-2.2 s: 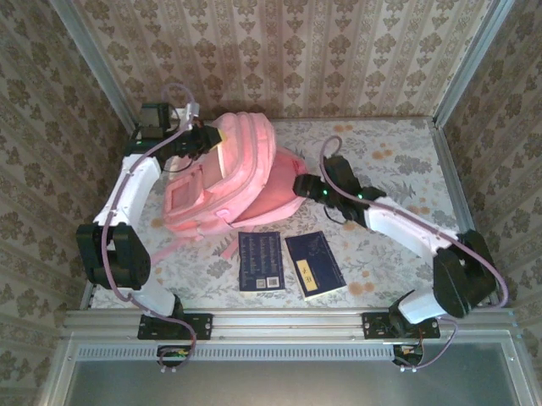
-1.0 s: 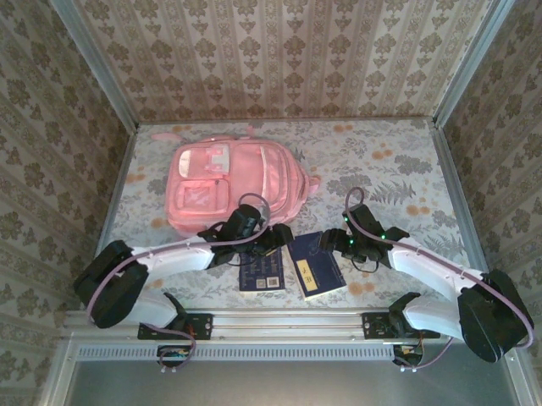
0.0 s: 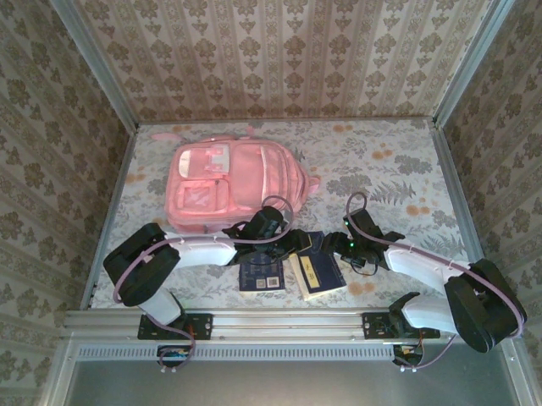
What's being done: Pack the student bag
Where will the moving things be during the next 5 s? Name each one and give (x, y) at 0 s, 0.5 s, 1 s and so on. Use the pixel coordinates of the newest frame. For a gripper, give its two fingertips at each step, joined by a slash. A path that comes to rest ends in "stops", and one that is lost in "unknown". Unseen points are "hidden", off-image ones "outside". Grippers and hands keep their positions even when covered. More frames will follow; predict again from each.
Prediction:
blue book with yellow label: (316, 265) (316, 263) (316, 259) (317, 254) (318, 251) (318, 254) (318, 258) (321, 259) (318, 244) (315, 231) (312, 227)
blue book with barcode: (261, 261) (261, 261) (261, 261) (261, 261) (262, 261) (266, 261) (270, 261) (276, 259) stops
robot's left gripper: (302, 249)/(310, 244) (311, 249)/(311, 249) (317, 241)/(317, 241) (318, 237)/(318, 237) (321, 234)/(321, 234) (313, 239)/(321, 237) (287, 253)/(300, 251) (302, 256)/(311, 254) (291, 247)/(304, 245) (292, 227)/(303, 223) (303, 218)/(304, 217)
robot's right gripper: (324, 248)/(341, 256) (324, 247)/(341, 255) (331, 235)/(346, 248) (328, 237)/(334, 247) (332, 243)/(333, 245) (335, 248)/(336, 248) (337, 250)/(337, 250) (330, 250)/(335, 255) (330, 244)/(331, 245) (322, 224)/(322, 224) (320, 222)/(321, 223)

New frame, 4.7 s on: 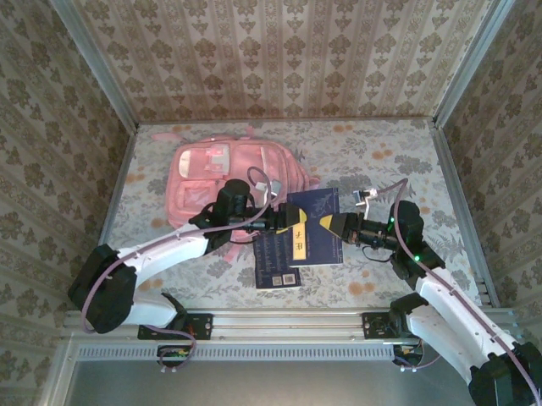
blue book with yellow label: (314, 228) (311, 227) (280, 184) (278, 183) (276, 181) (304, 182) (331, 196) (335, 201) stops
robot's left gripper: (296, 223)/(305, 218) (300, 216)/(301, 215) (267, 182)/(267, 181) (260, 179)/(260, 178) (262, 181)/(262, 180) (249, 186)/(254, 177) (252, 176)/(264, 171) (258, 172)/(269, 167) (263, 175)/(272, 171) (269, 177)/(274, 174) (271, 185)/(278, 182)
robot's right gripper: (321, 222)/(321, 222) (319, 219)/(322, 223) (321, 202)/(320, 212) (306, 190)/(307, 202) (292, 187)/(293, 193) (313, 190)/(314, 191) (345, 202)/(346, 203) stops

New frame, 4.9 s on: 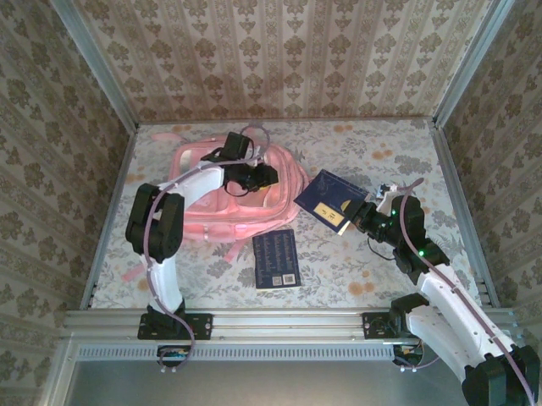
pink backpack: (235, 187) (235, 187) (235, 188) (233, 186) (234, 188) (236, 187) (236, 186) (237, 186) (241, 196) stops
blue book with yellow label: (332, 201) (332, 201) (334, 196) (316, 185) (284, 183) hidden hidden hidden hidden hidden hidden
robot's left gripper: (272, 185)/(278, 182) (270, 183)/(274, 183) (265, 174)/(265, 174) (239, 161)/(239, 161) (236, 163)/(236, 163) (240, 160)/(240, 160) (240, 156)/(240, 156) (237, 156)/(238, 156) (262, 175)/(266, 174) (254, 214)/(267, 211) (245, 274)/(261, 264)
robot's right gripper: (343, 205)/(344, 206) (343, 205)/(344, 206) (350, 198)/(352, 199) (336, 190)/(338, 191) (295, 179)/(296, 180) (268, 188)/(269, 189) (242, 181)/(250, 188) (270, 178)/(284, 186) (320, 194)/(335, 200) (298, 243)/(313, 244) (292, 256)/(306, 260)

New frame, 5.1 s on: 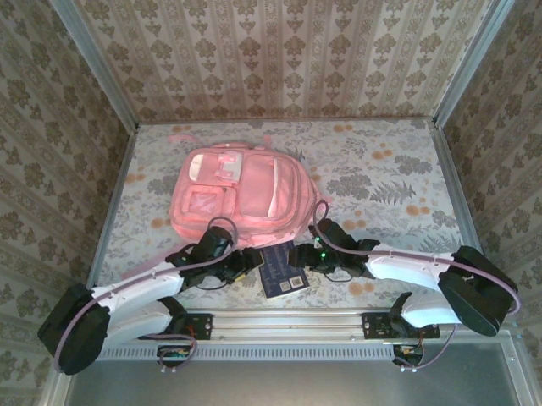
blue book with barcode: (280, 266) (281, 266) (283, 265) (285, 266) (285, 266) (287, 266) (293, 260) (299, 255) (298, 236) (295, 217) (293, 209)
robot's left gripper: (247, 271)/(262, 262) (258, 265)/(268, 257) (265, 262)/(268, 260) (269, 261)/(270, 260) (271, 258)/(272, 258) (273, 256)/(274, 256) (273, 255)/(274, 255) (259, 255)/(274, 244) (270, 227)/(285, 215) (279, 213)/(291, 200) (280, 197)/(282, 193)
robot's right gripper: (290, 260)/(304, 263) (289, 262)/(303, 265) (289, 262)/(303, 266) (300, 258)/(315, 263) (299, 261)/(312, 272) (297, 267)/(308, 277) (304, 268)/(305, 268) (315, 265)/(316, 266) (313, 236)/(314, 237) (308, 225)/(309, 226) (313, 218)/(313, 219)

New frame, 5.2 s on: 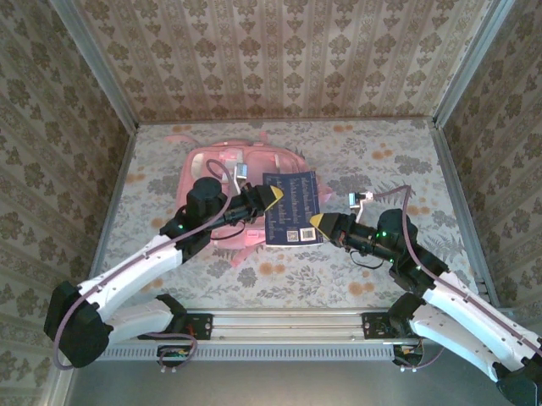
blue book with barcode: (292, 209) (281, 195) (279, 186) (303, 190) (327, 194) (339, 206) (338, 210) (336, 210) (334, 210) (334, 211) (337, 202)
robot's left gripper: (280, 195)/(280, 194) (268, 184)/(268, 183) (264, 179)/(264, 177) (267, 181)/(267, 179) (243, 177)/(255, 165) (275, 173)/(287, 170) (279, 179)/(289, 176) (276, 190)/(286, 186) (282, 183)/(291, 179) (283, 185)/(285, 185) (274, 172)/(274, 172)
robot's right gripper: (312, 219)/(313, 220) (307, 203)/(312, 216) (302, 190)/(306, 202) (289, 196)/(290, 198) (332, 196)/(333, 197) (339, 213)/(341, 214) (339, 217)/(341, 218) (338, 216)/(340, 218) (336, 217)/(338, 219) (336, 218)/(338, 220) (343, 209)/(345, 210)

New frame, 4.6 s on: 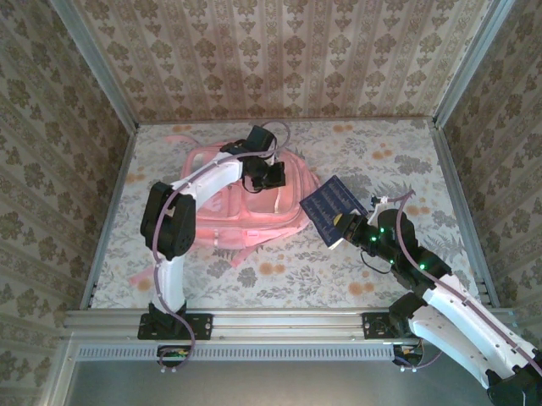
pink backpack: (246, 195) (243, 190) (243, 187) (248, 190) (253, 192) (255, 194) (258, 202) (259, 206) (259, 206) (265, 202) (281, 192)
blue book with barcode: (334, 211) (338, 199) (323, 188) (278, 184) (257, 200) (257, 200) hidden hidden hidden hidden hidden
robot's left gripper: (283, 185)/(283, 185) (266, 164)/(266, 164) (251, 156)/(251, 156) (251, 155)/(251, 155) (246, 154)/(246, 154) (246, 155)/(246, 155) (282, 179)/(283, 178) (284, 205)/(296, 205) (223, 238)/(238, 233) (209, 265)/(222, 255) (219, 215)/(232, 206)
robot's right gripper: (336, 219)/(338, 220) (345, 205)/(347, 205) (326, 192)/(328, 193) (276, 182)/(277, 183) (240, 179)/(256, 189) (271, 174)/(290, 185) (328, 170)/(350, 182) (334, 188)/(355, 199) (332, 194)/(341, 200) (338, 198)/(338, 199) (337, 224)/(337, 224)

